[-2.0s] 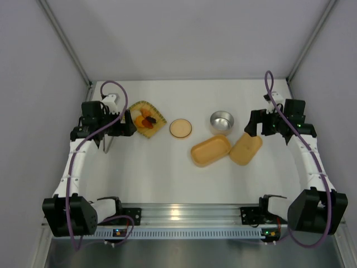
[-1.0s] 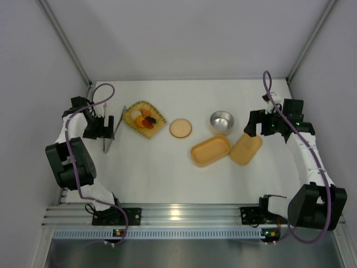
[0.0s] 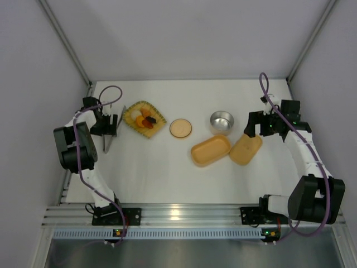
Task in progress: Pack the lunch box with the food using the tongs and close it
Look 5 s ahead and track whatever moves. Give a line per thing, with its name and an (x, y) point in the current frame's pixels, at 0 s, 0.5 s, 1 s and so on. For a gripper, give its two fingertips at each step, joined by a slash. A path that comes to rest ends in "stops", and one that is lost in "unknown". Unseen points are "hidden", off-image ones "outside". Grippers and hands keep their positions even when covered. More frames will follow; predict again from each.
metal tongs: (111, 128) (109, 125) (108, 121) (109, 120) (110, 119) (112, 121) (113, 120) (115, 123) (114, 122) (117, 121) (120, 121)
robot's left gripper: (102, 135)/(116, 136) (106, 131)/(113, 131) (108, 128)/(111, 128) (107, 121)/(110, 120) (109, 124)/(113, 123) (110, 124)/(115, 124) (109, 123)/(116, 123) (111, 128)/(118, 128) (109, 127)/(116, 127) (111, 126)/(119, 126) (114, 125)/(122, 124)

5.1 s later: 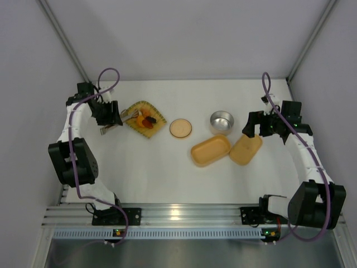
metal tongs: (120, 121) (121, 121) (121, 123) (118, 117) (140, 108) (183, 113) (202, 119) (202, 122) (202, 125) (204, 123) (195, 107)
white bun: (137, 114) (137, 114) (137, 113) (134, 108) (161, 98) (208, 106) (225, 117) (223, 120) (223, 124) stops
robot's left gripper: (114, 125)/(122, 124) (116, 125)/(123, 125) (120, 126)/(123, 126) (117, 121)/(120, 120) (124, 108)/(127, 108) (182, 116)/(184, 118) (197, 122)/(200, 124) (198, 125)/(200, 127) (200, 128)/(202, 130) (199, 125)/(205, 130) (190, 106)/(195, 109)
robot's right gripper: (243, 131)/(260, 128) (243, 131)/(260, 128) (243, 131)/(260, 128) (243, 131)/(260, 128) (244, 130)/(260, 127) (252, 123)/(270, 121) (260, 122)/(279, 122) (259, 121)/(277, 122) (259, 123)/(276, 124) stops

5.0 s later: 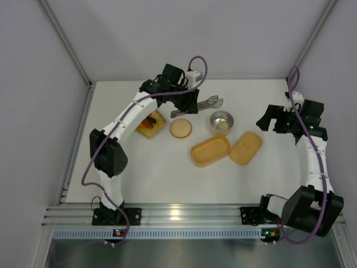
metal tongs: (198, 107) (143, 107) (115, 121) (115, 122) (118, 124) (116, 124) (112, 115) (132, 109) (173, 111) (191, 114) (201, 118)
round orange food piece: hidden (141, 121) (141, 121) (141, 121) (141, 121) (137, 119) (132, 107) (152, 101) (194, 106) (211, 109) (220, 111)
robot's left gripper: (192, 109)/(197, 112) (138, 110)/(144, 112) (110, 125)/(117, 125) (111, 126)/(118, 127) (114, 128)/(121, 129) (116, 128)/(119, 128) (107, 115)/(111, 115) (136, 108)/(140, 110) (177, 112)/(180, 115) (193, 110)/(195, 113) (199, 115)/(202, 118)

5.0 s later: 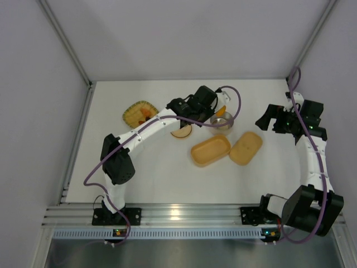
metal tongs: (202, 118) (202, 122) (203, 124) (204, 126) (204, 126) (204, 125) (202, 123) (202, 122) (202, 122) (185, 111) (148, 108)
round orange food piece: (220, 111) (218, 114) hidden hidden hidden hidden (219, 118) stops
robot's left gripper: (200, 115)/(202, 118) (199, 115)/(201, 118) (200, 119)/(202, 122) (201, 119)/(203, 122) (200, 118)/(204, 125) (200, 119)/(204, 125) (197, 117)/(201, 123) (199, 120)/(203, 126) (200, 125)/(202, 127) (199, 113)/(203, 117) (127, 115)/(137, 116)

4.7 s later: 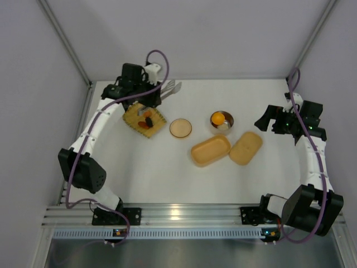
metal tongs: (160, 97) (137, 118) (133, 121) (135, 120) (135, 121) (134, 121) (133, 118) (150, 125) (169, 145) (179, 153) (180, 152)
orange-brown fried chicken piece: (146, 113) (146, 113) (146, 113) (146, 113) (145, 113) (144, 111) (144, 106) (170, 117) (192, 143) (202, 154) (203, 154)
robot's left gripper: (155, 100)/(162, 103) (125, 126)/(135, 127) (125, 124)/(135, 124) (127, 124)/(137, 122) (131, 126)/(139, 124) (133, 126)/(138, 125) (127, 119)/(132, 118) (149, 129)/(153, 132) (173, 152)/(175, 157) (175, 152)/(177, 157) (176, 151)/(178, 156)

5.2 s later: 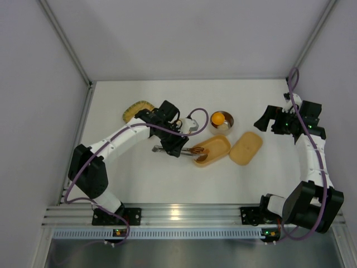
metal tongs: (181, 152) (182, 151) (171, 123) (135, 125) (133, 126) (133, 126) (136, 125) (141, 124) (141, 125) (143, 125) (149, 123)
black food piece: hidden hidden hidden (148, 122) (149, 122) (149, 123) (149, 123) (153, 125) (153, 126) (156, 125) (163, 123)
robot's left gripper: (176, 150)/(179, 156) (176, 149)/(180, 156) (164, 123)/(169, 129) (127, 128)/(135, 130) (123, 129)/(132, 131) (126, 129)/(135, 130) (130, 129)/(139, 130) (138, 126)/(144, 128) (136, 127)/(143, 129) (136, 129)/(141, 130) (167, 132)/(171, 135)

